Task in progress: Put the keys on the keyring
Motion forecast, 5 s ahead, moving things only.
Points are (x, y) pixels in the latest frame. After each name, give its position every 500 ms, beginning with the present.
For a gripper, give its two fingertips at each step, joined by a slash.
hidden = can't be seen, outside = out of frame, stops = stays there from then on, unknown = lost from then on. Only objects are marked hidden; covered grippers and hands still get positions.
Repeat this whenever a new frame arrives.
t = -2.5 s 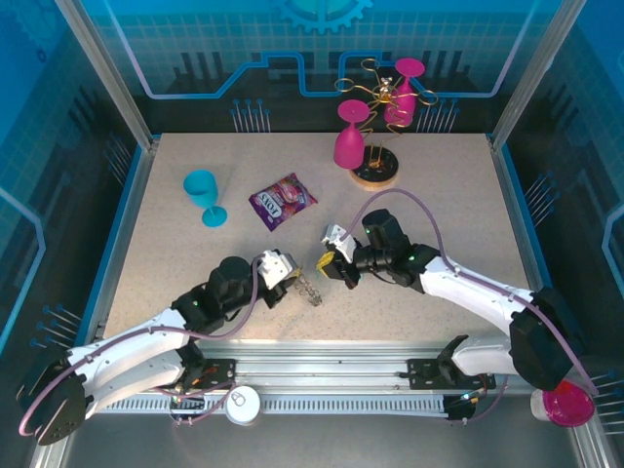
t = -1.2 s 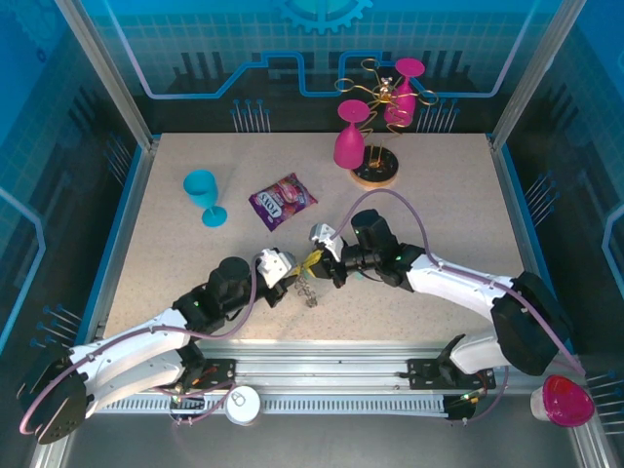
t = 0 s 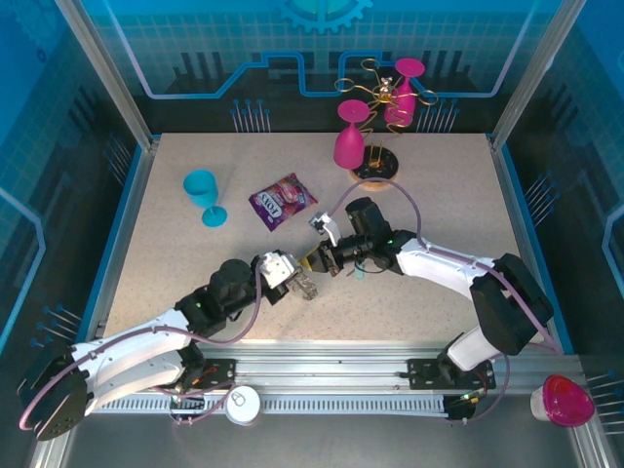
robot's right gripper: (304, 262)/(304, 262) (307, 259)/(313, 252) (313, 258)/(317, 251) (316, 265)/(321, 254) (314, 273)/(320, 260) (310, 273)/(316, 261) (308, 269)/(313, 258) (308, 265)/(309, 263) (306, 266)/(307, 266) (306, 267)/(307, 266) (306, 273)/(311, 261)

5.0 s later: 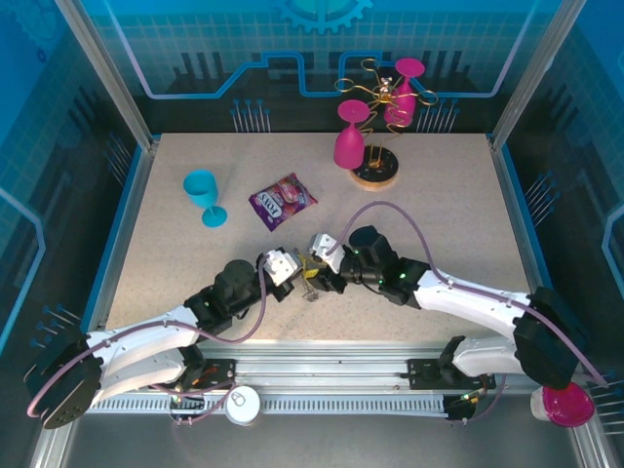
metal keyring disc with small rings: (307, 280) (312, 283) (313, 284) (310, 290) (293, 302) (285, 307) (283, 307) (284, 307) (292, 296) (296, 282) (294, 278)
key with green tag: hidden hidden hidden (306, 280) (275, 303) (261, 313) (260, 315) hidden (270, 284) (280, 254) (282, 254)
robot's left gripper: (304, 259)/(304, 259) (307, 262)/(307, 262) (310, 262)/(310, 262) (311, 262)/(311, 263) (309, 261)/(309, 261) (235, 254)/(259, 251) (236, 310)/(252, 301) (258, 312)/(264, 308) (266, 293)/(266, 293) (280, 258)/(280, 258) (291, 230)/(291, 230)
robot's right gripper: (306, 273)/(311, 260) (327, 250)/(331, 241) (317, 262)/(318, 253) (316, 267)/(316, 257) (322, 256)/(325, 246) (318, 283)/(323, 271) (314, 291)/(319, 281) (317, 291)/(322, 282) (324, 282)/(330, 273) (335, 266)/(341, 258) (323, 258)/(328, 248)

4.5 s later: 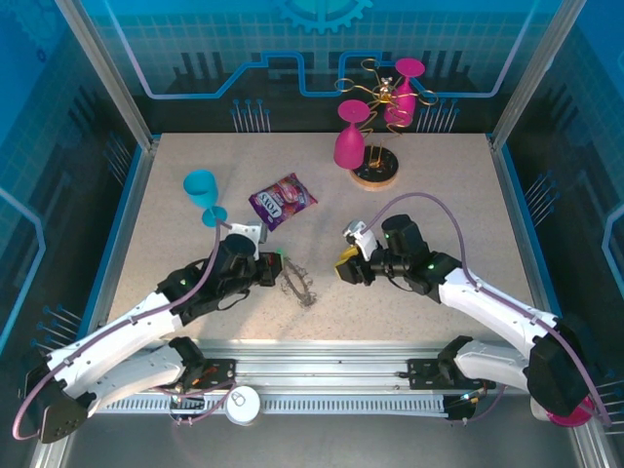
metal keyring disc with small rings: (296, 282) (294, 278) (291, 275) (292, 269) (296, 266) (298, 271) (303, 272) stops
key with green tag: (280, 254) (282, 254) (285, 254) (288, 250) (291, 245) (293, 245) (297, 244) (301, 242) stops
robot's left gripper: (280, 259)/(280, 259) (291, 230)/(291, 230) (281, 246)/(281, 246) (284, 247)/(284, 247) (287, 239)/(287, 239) (291, 239)/(291, 239) (294, 239)/(294, 239) (299, 236)/(299, 236) stops
robot's right gripper: (335, 266)/(341, 258) (323, 259)/(328, 248) (306, 267)/(309, 258) (303, 265)/(306, 255) (305, 267)/(306, 257) (306, 263)/(307, 255) (310, 258)/(311, 249) stops

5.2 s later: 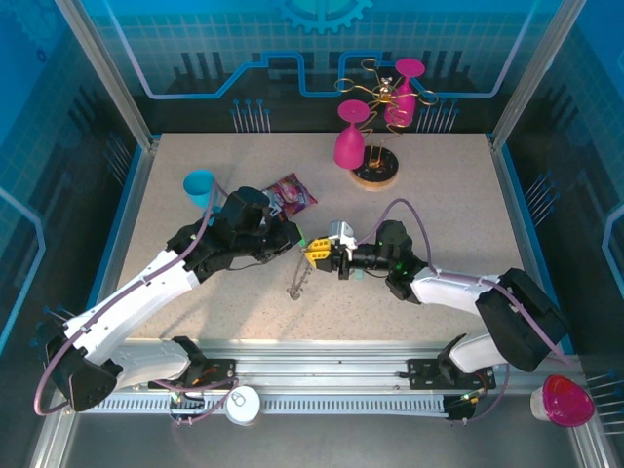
key with green tag: (302, 241) (302, 240) (298, 241) (288, 248) (291, 250) (293, 251) stops
robot's left gripper: (300, 236)/(300, 236) (300, 236)/(300, 236) (292, 235)/(292, 235) (284, 243)/(284, 243) (287, 245)/(287, 245) (288, 245)/(288, 245) (291, 250)/(291, 250) stops
robot's right gripper: (307, 255)/(307, 250) (304, 254)/(305, 249) (304, 250)/(304, 249) (307, 251)/(307, 251) (307, 251)/(307, 251) (310, 263)/(311, 260) (304, 274)/(306, 267) (304, 267)/(307, 260) (301, 265)/(303, 260) (298, 266)/(299, 262) (296, 262)/(296, 262)

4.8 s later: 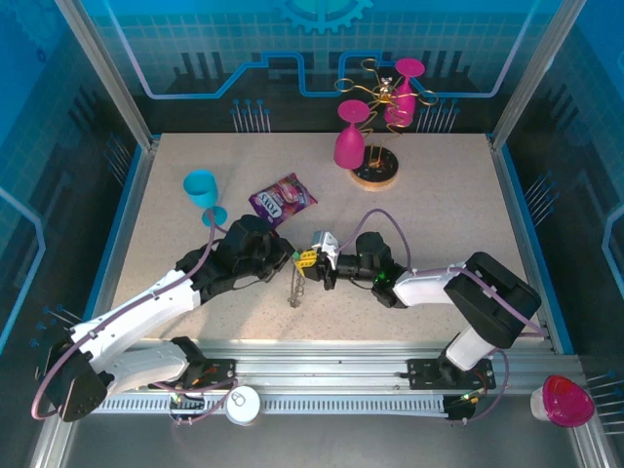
metal keyring disc with small rings: (297, 279) (293, 278) (298, 282) (309, 285) (313, 287) (314, 287) (313, 285) (312, 285) (313, 295) (311, 292) (311, 290)
key with green tag: (295, 255) (292, 254) (294, 270) (301, 273) (305, 278) (306, 279) stops
robot's left gripper: (293, 251)/(293, 251) (287, 251)/(289, 249) (249, 256)/(269, 242) (278, 252)/(288, 266) (302, 266)/(305, 278) (306, 272)/(306, 272) (302, 269)/(305, 278) (287, 260)/(292, 274) (303, 264)/(306, 276) (307, 272)/(308, 278) (307, 277)/(307, 277)
robot's right gripper: (296, 264)/(297, 261) (296, 264)/(297, 263) (303, 269)/(303, 268) (315, 270)/(315, 269) (314, 272)/(314, 272) (314, 272)/(314, 272) (312, 268)/(312, 268) (313, 270)/(313, 269) (314, 276)/(314, 276) stops

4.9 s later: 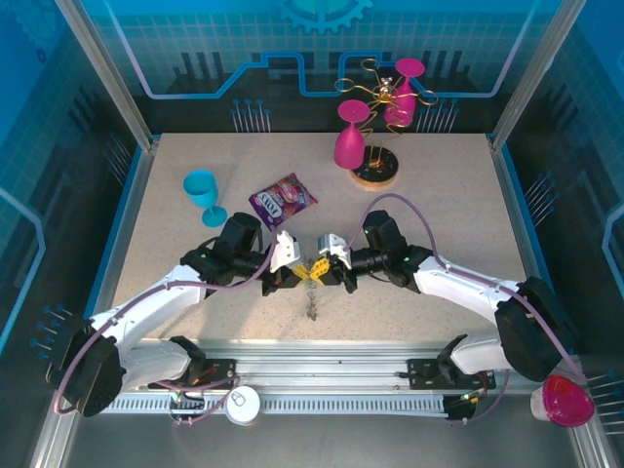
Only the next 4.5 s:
metal keyring disc with small rings: (311, 290) (309, 291) (310, 291) (309, 289) (307, 288) (302, 283) (296, 278) (291, 273) (293, 278) (299, 270)
key with green tag: (310, 282) (308, 282) (308, 281) (306, 278) (304, 275) (301, 275) (298, 275) (296, 276) (304, 281) (299, 279)
robot's left gripper: (307, 277)/(307, 277) (307, 276)/(307, 276) (306, 275)/(307, 277) (307, 275)/(307, 278) (306, 272)/(306, 272) (297, 255)/(297, 255) (294, 260)/(294, 260) stops
robot's right gripper: (312, 275)/(312, 275) (314, 277)/(314, 273) (314, 277)/(314, 276) (311, 279)/(311, 278) (318, 268)/(319, 257) (305, 288)/(307, 278) (296, 281)/(303, 266) (296, 271)/(296, 270) (303, 274)/(303, 274) (308, 280)/(313, 267)

